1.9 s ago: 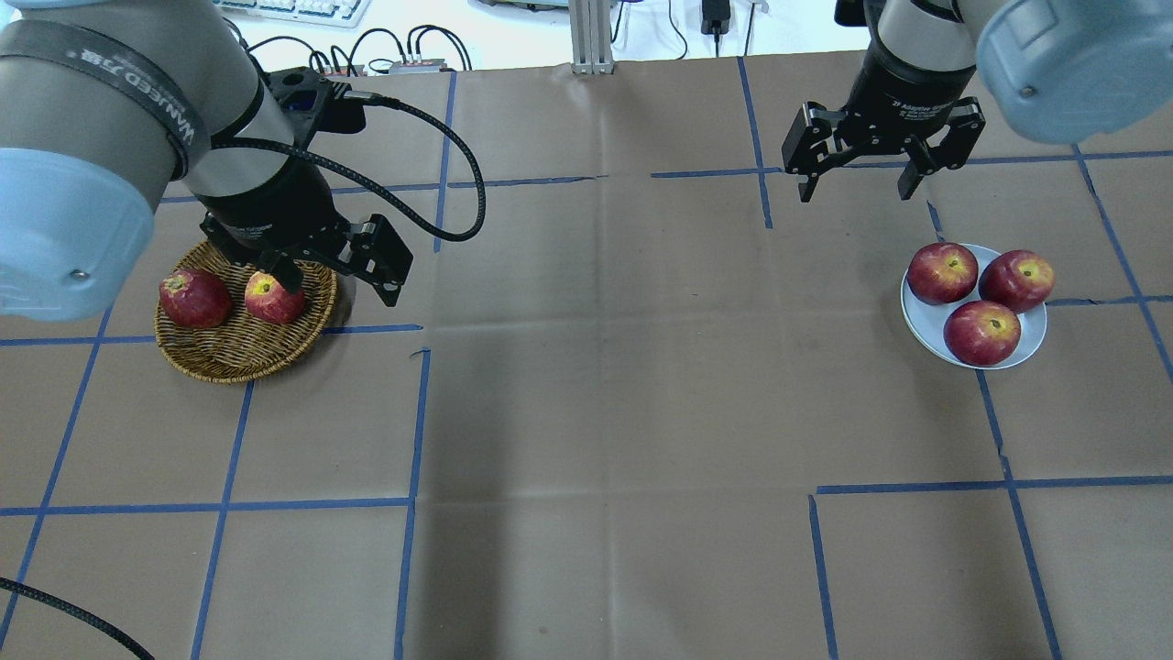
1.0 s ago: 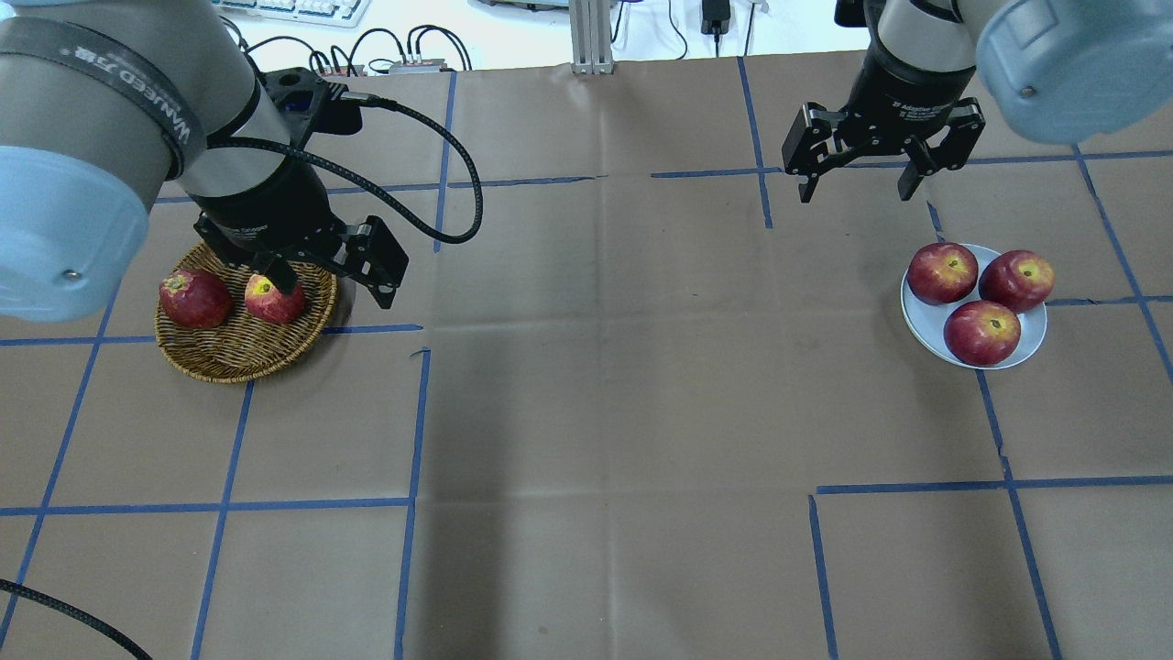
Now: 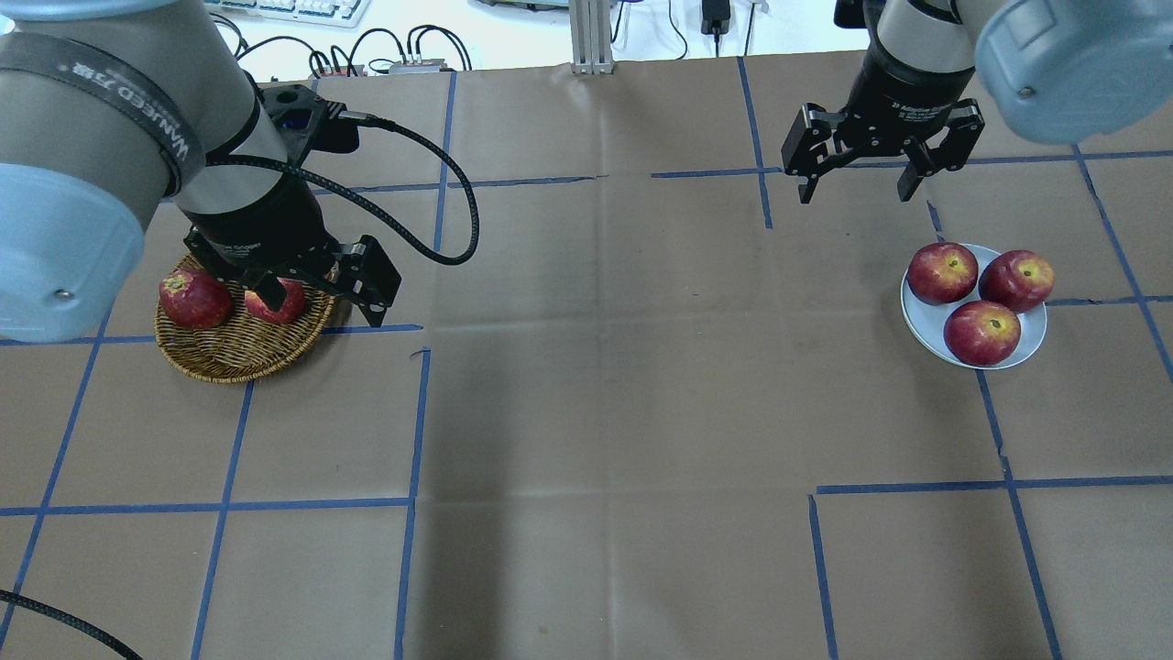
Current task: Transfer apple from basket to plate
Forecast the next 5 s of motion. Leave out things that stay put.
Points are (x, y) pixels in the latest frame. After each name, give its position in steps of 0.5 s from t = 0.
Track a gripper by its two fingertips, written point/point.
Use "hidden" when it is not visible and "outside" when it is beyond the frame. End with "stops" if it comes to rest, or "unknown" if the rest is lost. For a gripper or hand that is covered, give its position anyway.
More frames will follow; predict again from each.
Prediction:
red-yellow apple: (275, 297) (275, 297) (275, 297) (275, 297) (275, 297) (274, 298) (272, 298) (269, 289) (311, 261) (425, 249) (547, 283)
robot's left gripper: (286, 300)/(375, 313) (289, 289)/(373, 306) (236, 294)/(309, 313) (212, 267)/(274, 290) (220, 258)/(277, 278) (238, 272)/(292, 290) (248, 278)/(299, 295) (258, 279)/(292, 291) (271, 245)/(307, 254) (402, 237)/(441, 242) (534, 270)/(574, 273)

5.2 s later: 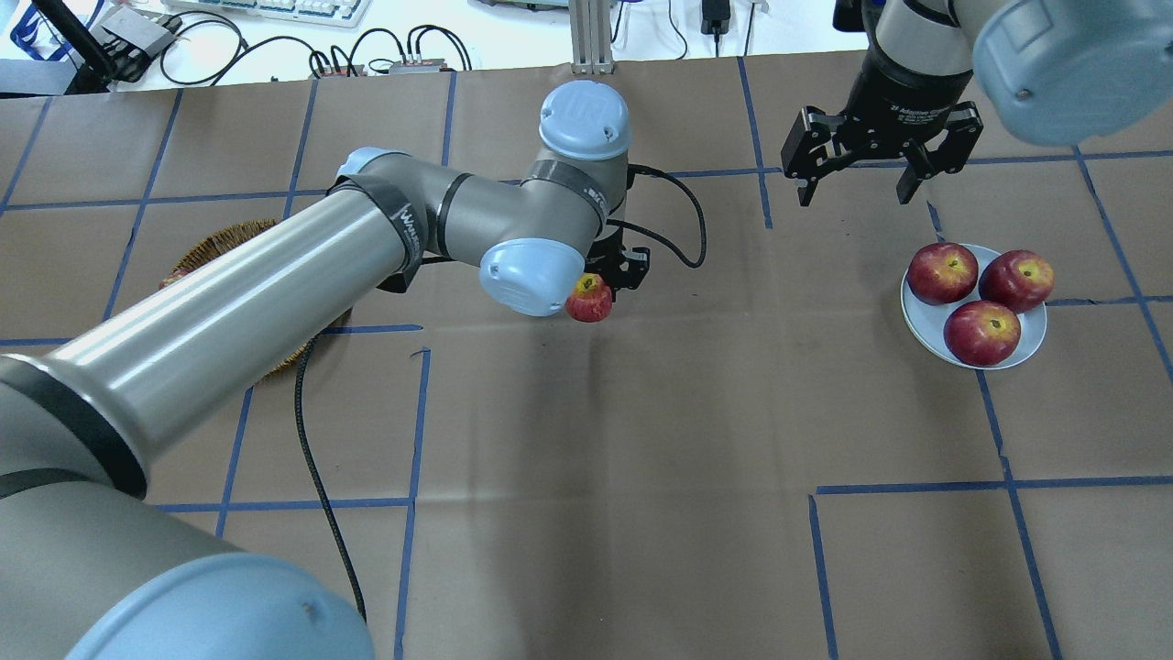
red-yellow apple: (588, 297) (616, 306) stops
robot's left gripper: (558, 282)/(597, 285) (583, 293)/(621, 295) (584, 290)/(624, 293) (570, 278)/(632, 282) (509, 245)/(584, 249) (404, 230)/(491, 242) (335, 262)/(430, 275) (313, 266)/(408, 275) stops
robot's right gripper: (784, 201)/(869, 198) (784, 201)/(869, 199) (784, 200)/(869, 198) (784, 201)/(869, 198) (784, 201)/(869, 199) (759, 196)/(844, 193) (650, 203)/(727, 202) (586, 235)/(654, 235) (582, 271)/(644, 271) (579, 295)/(640, 295) (576, 301)/(631, 301)

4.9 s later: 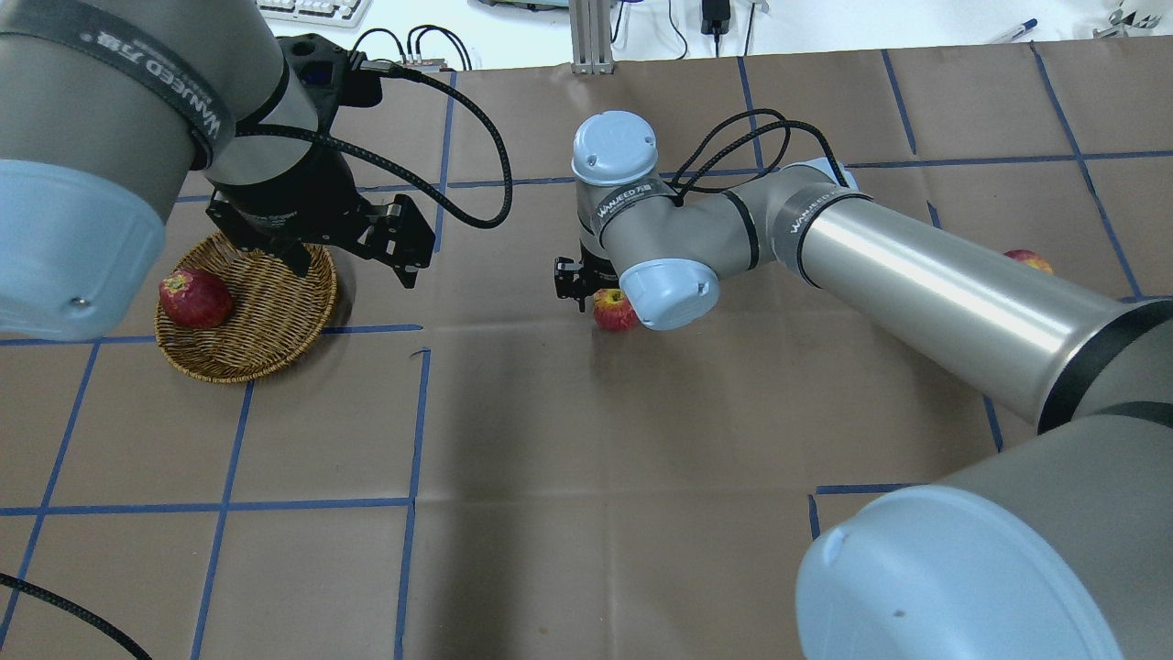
red-yellow apple: (616, 306) (627, 291) (694, 231) (851, 199) (989, 215) (1027, 249) (1019, 263) (1010, 271) stops
robot's left gripper: (311, 267)/(406, 275) (306, 265)/(401, 272) (282, 262)/(377, 266) (277, 262)/(372, 265) (276, 262)/(371, 265) (259, 261)/(355, 261) (249, 263)/(344, 261) stops
robot's right gripper: (575, 301)/(630, 301) (589, 290)/(625, 290) (632, 232)/(671, 235) (795, 201)/(837, 200) (948, 210)/(987, 204) (974, 248)/(1011, 241) (962, 265)/(998, 258) (954, 265)/(999, 257) (948, 241)/(1012, 230) (909, 202)/(981, 193) (803, 217)/(887, 215)

